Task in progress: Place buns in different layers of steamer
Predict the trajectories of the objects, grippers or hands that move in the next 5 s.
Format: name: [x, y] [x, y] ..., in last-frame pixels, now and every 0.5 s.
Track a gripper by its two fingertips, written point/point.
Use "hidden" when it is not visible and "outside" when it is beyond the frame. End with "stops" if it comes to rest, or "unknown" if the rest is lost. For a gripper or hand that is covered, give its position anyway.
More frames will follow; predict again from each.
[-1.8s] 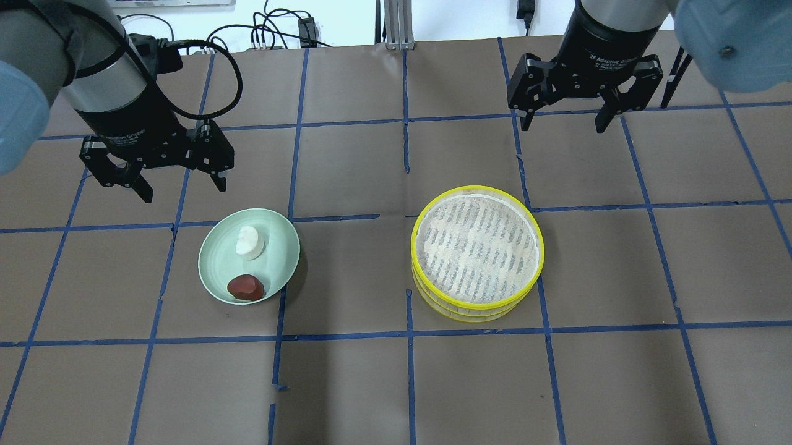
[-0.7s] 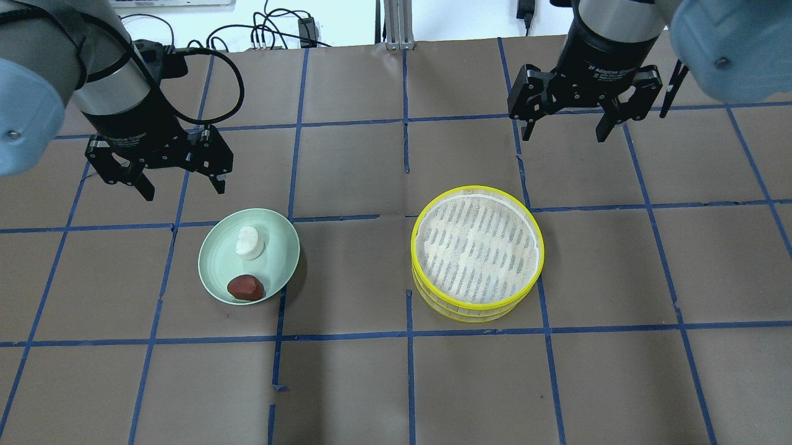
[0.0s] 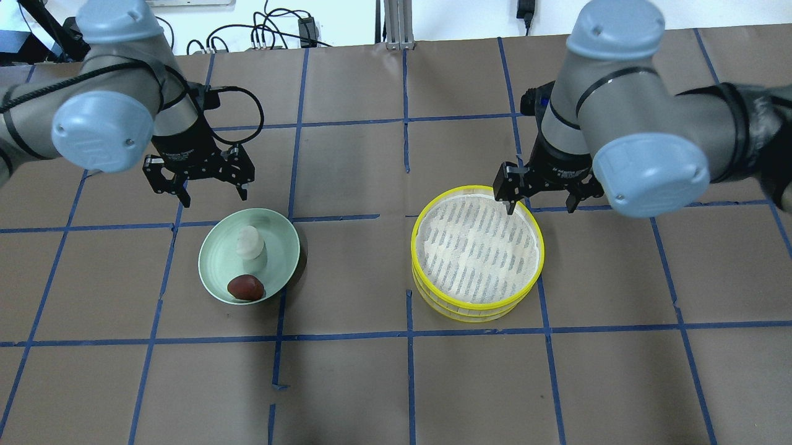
white bun: [250, 242] [250, 242] [250, 243] [246, 231] [246, 207] [279, 198] [338, 200] [387, 203] [435, 206] [446, 217] [433, 226]
yellow-rimmed steamer layer: [478, 251] [478, 251] [478, 251] [478, 251] [478, 240] [512, 223] [572, 202] [595, 202] [614, 205] [624, 207] [615, 206]
robot's left gripper: [191, 204]/[243, 198] [221, 232]/[266, 226] [229, 246]/[268, 240] [244, 234]/[249, 233] [235, 204]/[239, 204] [273, 194]/[277, 193] [339, 199]/[343, 197] [432, 212]/[435, 210] [453, 225]/[470, 214] [410, 217]/[454, 202] [399, 214]/[444, 200]
robot's right gripper: [513, 206]/[567, 206] [517, 228]/[562, 225] [520, 229]/[559, 226] [529, 229]/[550, 228] [538, 228]/[542, 228] [551, 217]/[556, 217] [640, 199]/[645, 199] [690, 206]/[695, 206] stops

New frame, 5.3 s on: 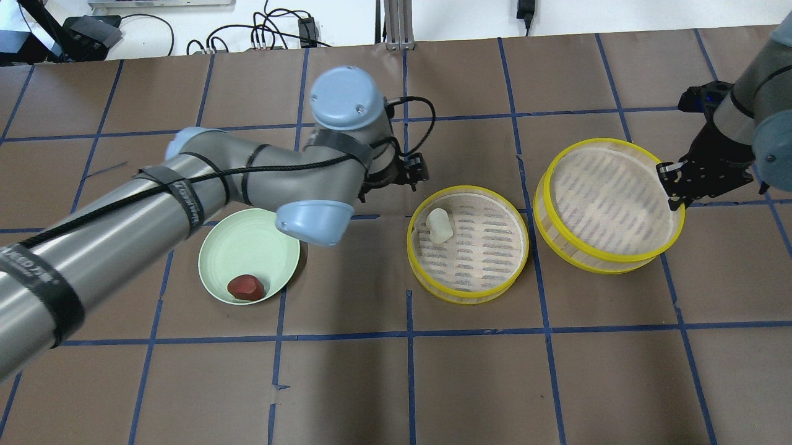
brown bun: [246, 288] [246, 288] [246, 288] [246, 288] [246, 288] [248, 287] [249, 267] [284, 243] [342, 222] [399, 200] [458, 206]
yellow-rimmed steamer layer: [609, 205] [563, 209] [488, 221] [470, 225] [470, 226] [471, 230] stops
robot's left gripper: [362, 197]/[408, 187] [241, 210]/[289, 205] [218, 279]/[265, 271] [218, 290]/[261, 282] [224, 286]/[264, 279] [234, 284]/[258, 280] [241, 269]/[247, 267] [264, 222]/[269, 221] [307, 198]/[312, 197] [380, 193]/[385, 191] [450, 203]/[454, 200]
robot's right gripper: [672, 205]/[677, 205] [583, 198]/[588, 198] [535, 212]/[540, 212] [533, 213]/[538, 213] [532, 213]/[536, 213] [532, 221]/[536, 220] [534, 223]/[539, 223] [533, 219]/[554, 215] [529, 180]/[585, 173] [538, 136]/[603, 134] [536, 132]/[603, 131]

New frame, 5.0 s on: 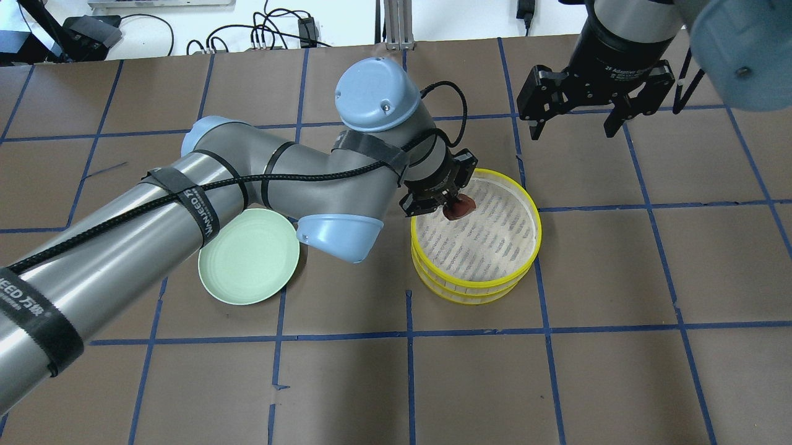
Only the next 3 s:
brown bun: [458, 206] [477, 190] stops
robot's left gripper: [449, 203]/[453, 200] [448, 205]/[470, 186] [388, 175]/[436, 152] [256, 155]/[308, 140] [174, 167]/[236, 158] [167, 187]/[231, 181] [167, 191]/[231, 186]

